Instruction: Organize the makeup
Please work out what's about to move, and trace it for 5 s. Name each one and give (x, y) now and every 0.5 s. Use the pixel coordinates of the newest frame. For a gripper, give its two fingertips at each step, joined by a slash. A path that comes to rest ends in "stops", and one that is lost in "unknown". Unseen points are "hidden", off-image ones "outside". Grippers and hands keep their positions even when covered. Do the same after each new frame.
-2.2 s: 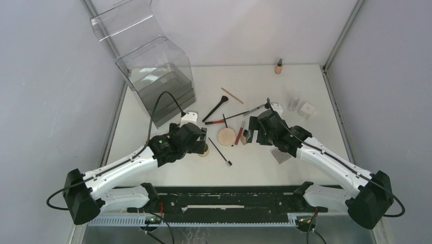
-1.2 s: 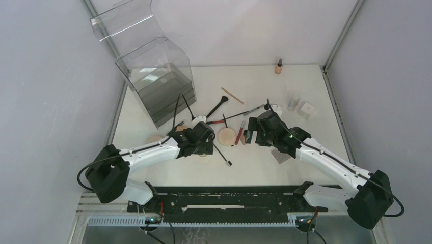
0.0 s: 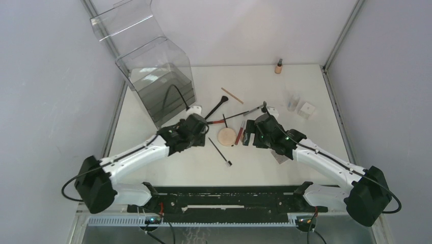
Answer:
robot's left gripper: (190, 137)/(202, 138) (158, 93)/(170, 91) (156, 82)/(168, 79) (162, 75)/(174, 72) (168, 81)/(182, 78) (166, 84)/(185, 79) (220, 123)/(239, 129) (243, 130)/(257, 138) (247, 135)/(249, 136) (221, 106)/(224, 107) (166, 85)/(170, 85)
robot's right gripper: (244, 140)/(262, 142) (244, 141)/(262, 143) (247, 141)/(265, 144) (249, 142)/(267, 145) (250, 141)/(268, 144) (250, 142)/(268, 145) (274, 133)/(291, 141) (286, 135)/(303, 145) (282, 134)/(299, 144) (280, 135)/(297, 144) (273, 133)/(290, 142)

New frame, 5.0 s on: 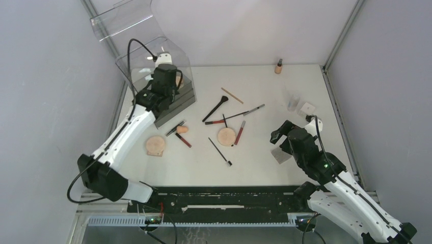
clear plastic bottle: (293, 102) (293, 102) (293, 102) (293, 102) (292, 103) (282, 106) (241, 123) (231, 134) (229, 131) (194, 109) hidden
robot's left gripper: (166, 86)/(170, 85) (151, 75)/(171, 71) (174, 76)/(196, 77) (198, 119)/(216, 124) (194, 118)/(212, 122) (190, 122)/(208, 128) (206, 128)/(219, 140) (217, 135)/(228, 147) (223, 139)/(228, 144) (184, 114)/(193, 114) (155, 88)/(162, 84)
robot's right gripper: (273, 133)/(290, 142) (274, 134)/(291, 142) (282, 130)/(299, 140) (292, 104)/(308, 114) (288, 96)/(302, 103) (281, 101)/(289, 104) (237, 121)/(242, 121) (226, 133)/(228, 133) (225, 130)/(230, 131) (275, 103)/(282, 111) (275, 110)/(284, 119)

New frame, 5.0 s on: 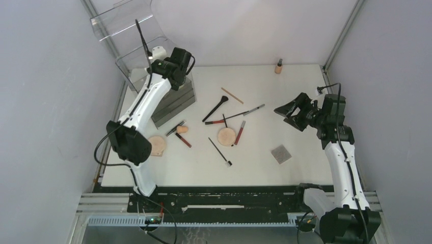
small white box: hidden hidden hidden (306, 110) (306, 110) (302, 110) (280, 114) (260, 135) (258, 141) stops
robot's left gripper: (155, 87)/(163, 83) (146, 97)/(153, 93) (146, 96)/(158, 90) (184, 100)/(201, 100) (213, 129)/(228, 135) (209, 132)/(225, 139) (197, 124)/(215, 129) (194, 125)/(212, 129) (206, 131)/(225, 138) (238, 127)/(257, 130) (246, 134)/(265, 135)
robot's right gripper: (275, 110)/(284, 118) (275, 114)/(283, 123) (274, 117)/(282, 126) (292, 119)/(305, 128) (306, 106)/(321, 116) (301, 106)/(312, 113) (278, 112)/(287, 115) (256, 134)/(265, 134) (265, 120)/(282, 124) (294, 117)/(310, 127) (292, 120)/(307, 131)

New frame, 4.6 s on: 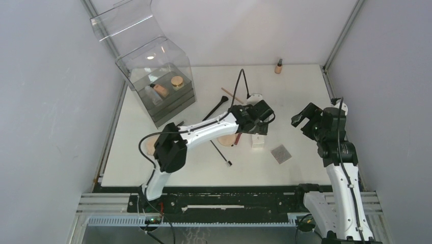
small white box: (258, 141) (258, 141) (257, 142) hidden hidden hidden (165, 76) hidden hidden (165, 76) (165, 76)
robot's left gripper: (242, 128)/(261, 130) (246, 138)/(264, 139) (247, 136)/(258, 137) (171, 78)/(183, 73) (163, 83)/(174, 79) (159, 75)/(169, 71) (157, 73)/(170, 69) (160, 75)/(174, 70) (171, 92)/(188, 90) (189, 125)/(205, 127) (188, 128)/(205, 130)
robot's right gripper: (294, 118)/(309, 129) (291, 121)/(306, 131) (289, 124)/(304, 134) (287, 122)/(301, 132) (285, 121)/(299, 131) (285, 123)/(298, 132) (280, 124)/(294, 132) (281, 124)/(295, 132) (286, 111)/(302, 120) (284, 71)/(298, 79) (275, 60)/(288, 65)

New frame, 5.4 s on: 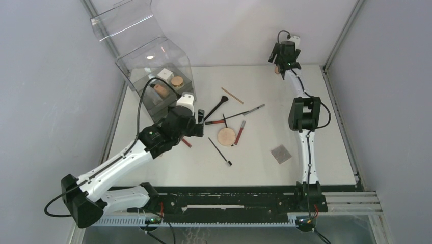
slim peach bottle with black pump: (278, 67) hidden (278, 67) (278, 67) (278, 67) (278, 67) (278, 67) (278, 67) (276, 72) (276, 82) (276, 85)
robot's left gripper: (184, 121)/(202, 124) (182, 119)/(201, 123) (183, 119)/(202, 122) (183, 118)/(202, 122) (184, 116)/(203, 120) (185, 116)/(203, 120) (184, 116)/(203, 120) (184, 116)/(203, 120) (183, 115)/(202, 119) (180, 113)/(199, 115) (176, 115)/(196, 116)
robot's right gripper: (273, 57)/(286, 61) (275, 58)/(287, 59) (279, 54)/(288, 55) (278, 56)/(287, 57) (277, 55)/(286, 58) (278, 55)/(285, 58) (279, 56)/(284, 59) (281, 58)/(283, 58) (278, 62)/(280, 63) (278, 73)/(280, 74) (272, 68)/(282, 72)

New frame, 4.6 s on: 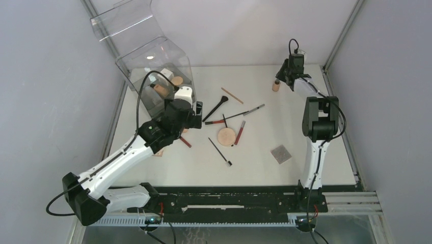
slim peach bottle with black pump: (276, 84) (276, 86) (275, 85) (275, 85) (274, 85) (272, 88) (266, 97) (246, 111) (231, 120) (229, 122) (227, 124)
robot's left gripper: (179, 113)/(199, 115) (176, 115)/(195, 116) (176, 114)/(196, 116) (176, 116)/(196, 118) (177, 117)/(196, 119) (180, 121)/(199, 124) (189, 119)/(208, 127) (213, 117)/(226, 128) (222, 126)/(233, 137) stops
robot's right gripper: (277, 74)/(280, 76) (272, 69)/(283, 73) (274, 77)/(283, 80) (277, 77)/(280, 78) (276, 79)/(281, 80) (276, 80)/(276, 80) (275, 86)/(275, 86) (252, 105)/(252, 105) (235, 115)/(235, 115) (233, 117)/(233, 117) (231, 119)/(231, 119)

